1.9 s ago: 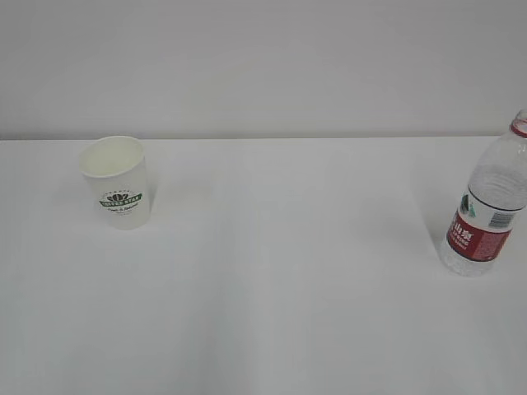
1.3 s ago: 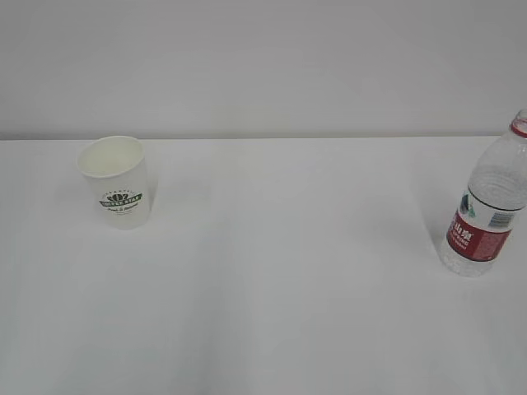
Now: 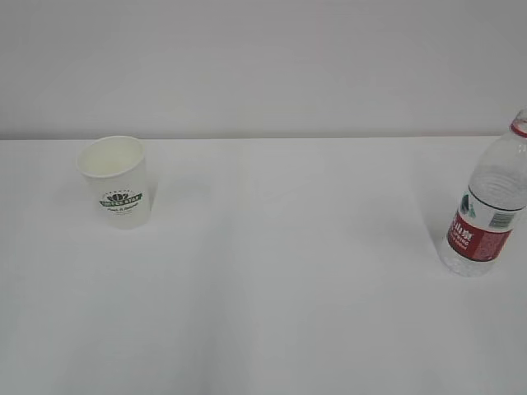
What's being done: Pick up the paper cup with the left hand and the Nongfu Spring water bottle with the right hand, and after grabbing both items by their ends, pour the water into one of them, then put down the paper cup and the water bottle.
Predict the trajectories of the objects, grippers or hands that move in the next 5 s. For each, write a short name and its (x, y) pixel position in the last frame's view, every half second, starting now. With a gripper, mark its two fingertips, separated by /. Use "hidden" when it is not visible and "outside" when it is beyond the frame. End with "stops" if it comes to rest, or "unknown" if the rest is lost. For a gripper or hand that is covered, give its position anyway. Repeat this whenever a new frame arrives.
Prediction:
robot's left gripper: outside outside outside outside outside outside outside outside/(4, 149) outside outside/(4, 257) outside/(36, 300)
robot's right gripper: outside outside outside outside outside outside outside (517, 125)/outside (510, 188)/outside (519, 234)/outside (513, 244)/outside

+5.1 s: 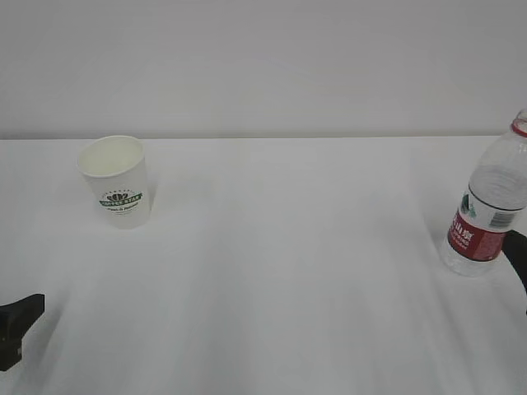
robot's left gripper: outside/(37, 301) (5, 292)/(43, 301) (31, 295)/(66, 310) (45, 285)/(78, 302) (40, 268)/(83, 283) (57, 230)/(98, 242) (71, 225)/(112, 234) (81, 218)/(121, 226) (93, 203)/(133, 211) (93, 212)/(133, 220) (106, 203)/(144, 211)
robot's right gripper: (510, 244)/outside (490, 246)/outside (473, 266)/(523, 255) (452, 275)/(498, 259) (440, 282)/(485, 263) (441, 282)/(485, 263) (446, 278)/(492, 261) (451, 275)/(497, 260) stops

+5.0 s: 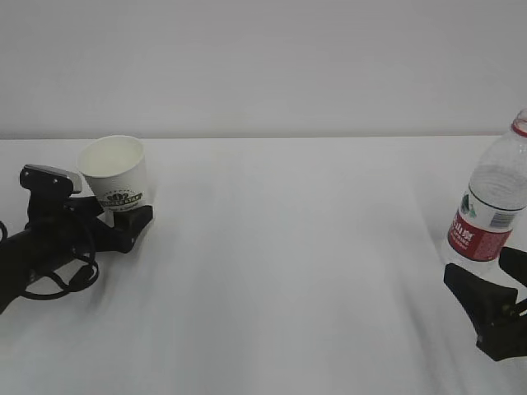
white paper cup: (116, 182) (123, 179) (125, 180) (103, 200) (74, 199) (53, 195) (68, 210) (88, 229) (124, 261) (162, 294) (176, 293)
robot's left gripper: (108, 202)/(146, 210) (119, 190)/(151, 197) (122, 195)/(152, 200) (100, 220)/(133, 226) (73, 207)/(109, 214) (50, 210)/(89, 218) (77, 216)/(112, 233) (106, 235)/(134, 260) (148, 261)/(170, 297) (186, 293)/(204, 342) (199, 277)/(217, 325)
robot's right gripper: (452, 275)/(499, 260) (452, 275)/(499, 260) (452, 275)/(499, 260) (452, 275)/(499, 260) (452, 275)/(499, 260) (452, 275)/(499, 260) (452, 275)/(499, 261) (452, 275)/(499, 261) (453, 274)/(499, 261) (469, 268)/(518, 256) (494, 266)/outside

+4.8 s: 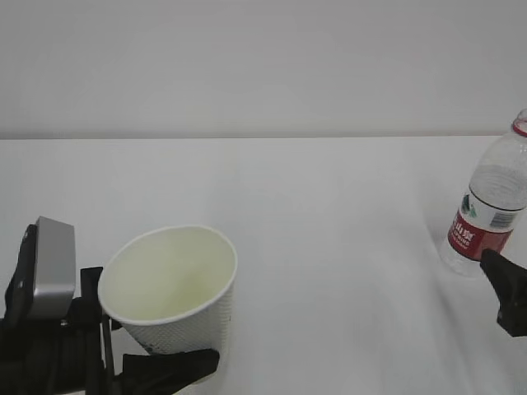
white paper cup: (171, 303) (183, 279) (189, 270) (189, 270) (189, 270) (189, 270) (189, 270) (189, 270) (190, 274) (191, 277) (191, 278)
clear water bottle with red label: (490, 198) (490, 198) (490, 198) (490, 198) (489, 196) (488, 192) (485, 187) (481, 181) (479, 178) stops
robot's left gripper: (192, 294)/(209, 345) (207, 266)/(225, 314) (210, 265)/(227, 314) (210, 265)/(227, 314) (211, 266)/(227, 314) (211, 266)/(227, 314) (211, 266)/(227, 314) (211, 266)/(227, 314) (210, 268)/(227, 316) (208, 274)/(225, 322) (207, 274)/(224, 322)
robot's right gripper: (490, 262)/outside (489, 288)/outside (477, 258)/(525, 252) (471, 263)/(521, 259) (461, 247)/(510, 242) (456, 237)/(504, 233) (449, 231)/(496, 228) (439, 225)/(484, 223) (437, 223)/(483, 221) (432, 211)/(479, 209) (432, 215)/(474, 213)

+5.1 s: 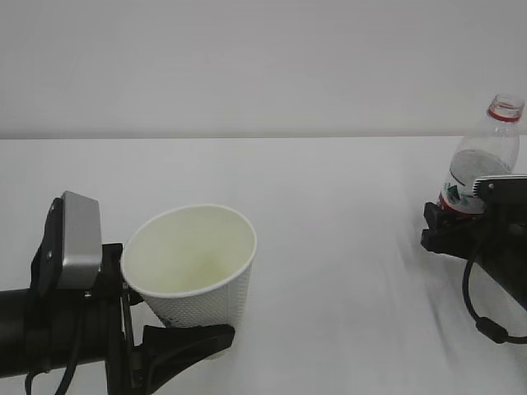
white paper cup: (191, 278) (204, 288) (217, 298) (228, 305) (230, 302) (242, 320) (244, 323) (245, 327) stops
clear water bottle with red label: (477, 176) (484, 170) (491, 164) (496, 158) (493, 155) (476, 155) (461, 155) (446, 119) (395, 121) (357, 131) (340, 133)
robot's left gripper: (207, 274)/(224, 322) (207, 275)/(225, 322) (216, 279)/(232, 331) (248, 295)/(263, 356) (250, 291)/(265, 353) (263, 308)/(276, 376) (264, 309)/(277, 378) (266, 314)/(279, 384) (266, 315)/(279, 384) (267, 316)/(279, 386) (269, 327)/outside
robot's right gripper: (433, 215)/(473, 213) (438, 218)/(480, 216) (445, 215)/(489, 210) (447, 196)/(491, 185) (440, 199)/(484, 181) (411, 215)/(449, 194) (394, 221)/(428, 196) (380, 188)/(410, 159) (336, 197)/(363, 160) (308, 210)/(331, 169) (294, 209)/(314, 161)

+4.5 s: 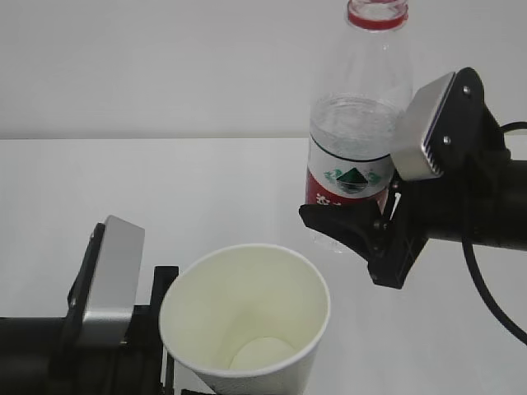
white paper cup: (245, 329) (245, 328) (245, 326) (245, 324) (245, 314) (243, 307) stops
clear water bottle with red label: (356, 132) (339, 133) (322, 135) (305, 137) (303, 150) (304, 153) (305, 170) (301, 153) (301, 143) (303, 148) (305, 152)
robot's left gripper: (267, 316)/(279, 386) (269, 327)/outside (270, 328)/outside (267, 313)/(280, 382) (263, 301)/(279, 366) (261, 296)/(278, 358) stops
robot's right gripper: (307, 211)/(330, 170) (294, 207)/(314, 159) (290, 197)/(304, 145) (296, 199)/(305, 144) (310, 201)/(314, 146) (315, 201)/(320, 146) (318, 201)/(318, 146) (316, 188)/(315, 132) (314, 159)/(311, 103) (318, 156)/(313, 101) (319, 153)/(313, 98)

